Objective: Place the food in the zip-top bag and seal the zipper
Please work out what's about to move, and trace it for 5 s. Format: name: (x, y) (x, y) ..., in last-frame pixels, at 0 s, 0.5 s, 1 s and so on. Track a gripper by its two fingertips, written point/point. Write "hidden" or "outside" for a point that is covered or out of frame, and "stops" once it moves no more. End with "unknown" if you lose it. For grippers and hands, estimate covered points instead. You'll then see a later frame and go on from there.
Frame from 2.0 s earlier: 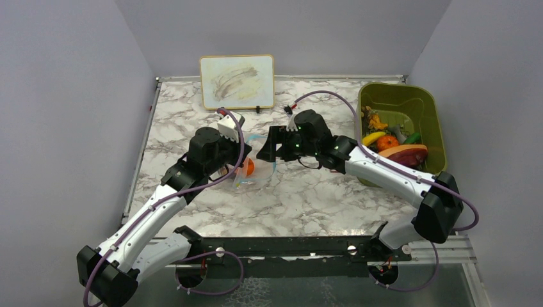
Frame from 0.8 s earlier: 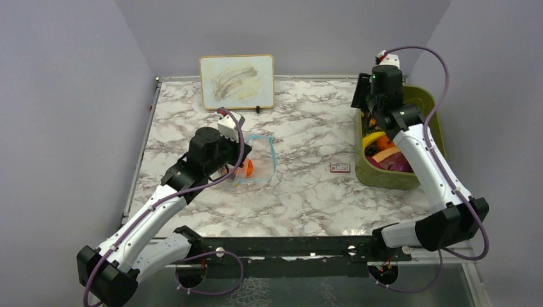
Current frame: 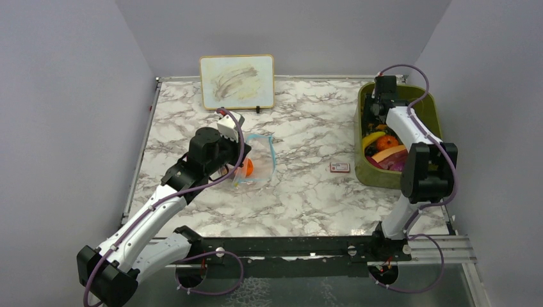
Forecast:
round orange fruit: (244, 167) (244, 167) (244, 167) (244, 167) (244, 167) (244, 167) (245, 167) (245, 167) (246, 167) (250, 166) (261, 167)
bunch of tan longans on twigs: hidden (371, 124) (371, 124) (371, 124) (372, 124) (372, 117) (372, 119) (372, 117) (374, 105) (370, 95) (345, 97)
robot's right gripper: (366, 120)/(376, 121) (366, 124)/(376, 125) (366, 124)/(375, 124) (370, 118)/(378, 118) (366, 120)/(372, 120) (364, 114)/(373, 115) (361, 121)/(371, 121) (367, 120)/(369, 120) (378, 105)/(380, 105) (380, 97)/(382, 97) (354, 98)/(356, 97)

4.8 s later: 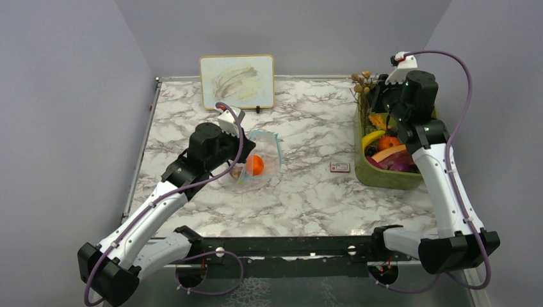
clear zip-top bag with blue zipper: (257, 160) (266, 159) (271, 162) (276, 165) (278, 166) (278, 165) (279, 166) (279, 168) (275, 168) (269, 166) (265, 163)
round orange fruit: (255, 165) (268, 170) (273, 173) (279, 177) (282, 179) (282, 177) (282, 173) (281, 168) (278, 166) (272, 166) (267, 163)
bunch of tan longans on twigs: (364, 91) (322, 104) (307, 116) (292, 127) (282, 143) (282, 161) (283, 163) (282, 161) (279, 164) (274, 164) (270, 163)
robot's left gripper: (255, 143)/(255, 143) (261, 143)/(262, 143) (263, 145)/(263, 145) (271, 145)/(271, 145) (276, 147)/(276, 147) (275, 146)/(275, 146) (272, 150)/(272, 150) (272, 153)/(273, 153) (273, 152)/(273, 152) (269, 149)/(269, 149) (260, 143)/(260, 144)
robot's right gripper: (367, 93)/(369, 93) (328, 105)/(330, 105) (287, 124)/(288, 122) (290, 131)/(291, 129) (288, 143)/(288, 141) (290, 161)/(290, 159) (291, 158)/(291, 156) (289, 158)/(290, 157) (289, 160)/(290, 157) (286, 167)/(291, 153) (280, 151)/(289, 144)

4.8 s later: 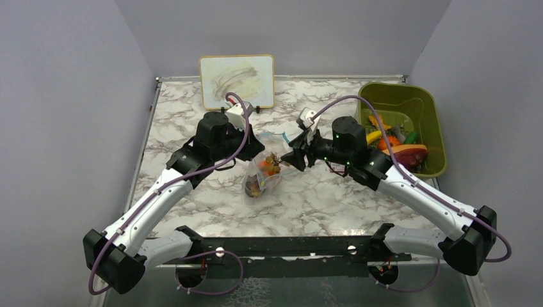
clear zip-top bag with blue zipper: (266, 165) (263, 158) (260, 150) (260, 152) (263, 159) (256, 158) (254, 160) (257, 165) stops
round orange fruit: (269, 166) (263, 158) (258, 149) (259, 152) (264, 159) (255, 158) (252, 158) (257, 162) stops
bunch of tan longans on twigs: (271, 165) (268, 159) (265, 153) (265, 155) (268, 160) (262, 162) (260, 165) (264, 172) stops
robot's left gripper: (264, 146)/(264, 146) (259, 142)/(259, 142) (253, 134)/(253, 134) (252, 142)/(252, 142) (251, 147)/(251, 147) (244, 141)/(245, 141) (248, 148)/(248, 148) (254, 154)/(254, 154) stops
robot's right gripper: (281, 157)/(288, 144) (282, 149)/(292, 148) (283, 138)/(283, 138) (274, 147)/(283, 146) (278, 142)/(279, 142) (274, 139)/(274, 139) (274, 137)/(284, 134) (300, 113)/(314, 111) (355, 97)/(371, 100) (372, 112)/(391, 118) (369, 119)/(391, 124)

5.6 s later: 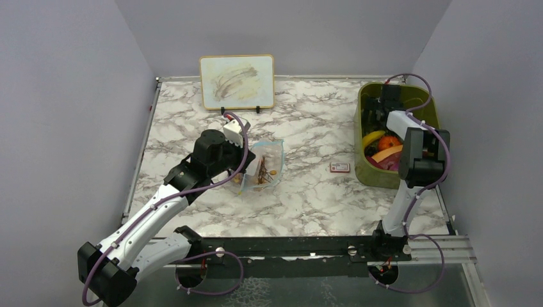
knobbly yellow-orange food piece: hidden hidden hidden hidden hidden hidden hidden hidden (373, 97) (322, 110) (272, 136)
robot's left gripper: (255, 155)/(255, 155) (255, 155)/(255, 155) (254, 154)/(254, 154) (253, 154)/(253, 154) (252, 154)/(252, 154) (252, 153)/(252, 154) (252, 153)/(252, 154) (252, 153)/(252, 154) (251, 153)/(251, 153) (255, 146)/(255, 146) (257, 142)/(257, 142)
robot's right gripper: (367, 120)/(386, 124) (376, 122)/(384, 124) (377, 122)/(382, 123) (376, 121)/(389, 125) (379, 116)/(395, 125) (383, 121)/(390, 125) (384, 125)/(390, 128) (385, 118)/(391, 121) (368, 106)/(375, 109) (312, 119)/(319, 119) (269, 149)/(274, 147)

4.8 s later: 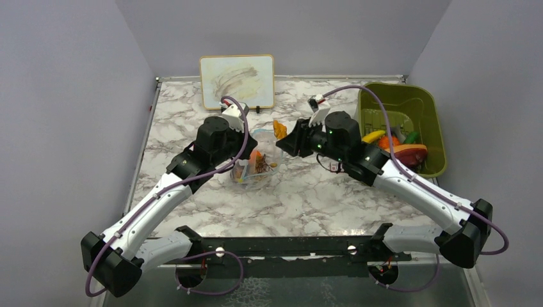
knobbly yellow-orange food piece: (280, 131) (269, 144) (269, 157) (267, 160) (266, 158) (265, 155) stops
robot's left gripper: (257, 142)/(257, 142) (258, 142)/(258, 142) (258, 141)/(258, 141) (256, 143)/(256, 143) (254, 145)/(254, 145) (248, 143)/(248, 143) (242, 143)/(243, 143) stops
robot's right gripper: (279, 142)/(284, 140) (264, 151)/(270, 150) (263, 153)/(272, 152) (264, 150)/(275, 147) (288, 132)/(302, 128) (341, 107)/(356, 110) (377, 106)/(390, 115) (370, 122)/(379, 132) (371, 131)/(379, 142) (368, 136)/(374, 146) (369, 132)/(372, 138)

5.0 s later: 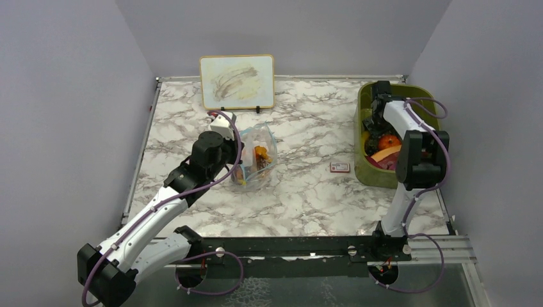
clear zip-top bag with blue zipper: (254, 158) (252, 159) (250, 163) (251, 165) (257, 165) (260, 168) (261, 171) (262, 172) stops
round orange fruit: (257, 156) (256, 157) (254, 162) (252, 164) (257, 165) (261, 168) (263, 171) (264, 170) (267, 165) stops
bunch of tan longans on twigs: (262, 162) (261, 164) (257, 171) (257, 174) (261, 175) (265, 178) (266, 181) stops
knobbly yellow-orange food piece: (262, 153) (261, 154) (260, 161) (261, 163) (267, 164) (272, 169) (274, 173) hidden hidden hidden hidden
yellow banana: (367, 138) (367, 139) (374, 128) (366, 111) (327, 114) (281, 139) (264, 155) (265, 165) (267, 169) (267, 169) (267, 175)
robot's left gripper: (243, 143)/(243, 143) (242, 146)/(243, 146) (243, 151)/(243, 151) (245, 149)/(245, 149) (253, 146)/(253, 146) (256, 149)/(257, 149) (259, 152)/(259, 152) stops
robot's right gripper: (369, 132)/(372, 138) (375, 123)/(379, 129) (383, 106)/(388, 112) (367, 97)/(373, 101) (313, 112)/(317, 111) (275, 141)/(275, 136) (259, 161)/(259, 156) (263, 170)/(264, 163) (268, 177)/(269, 170) (269, 175)/(272, 166) (271, 174)/(274, 163)

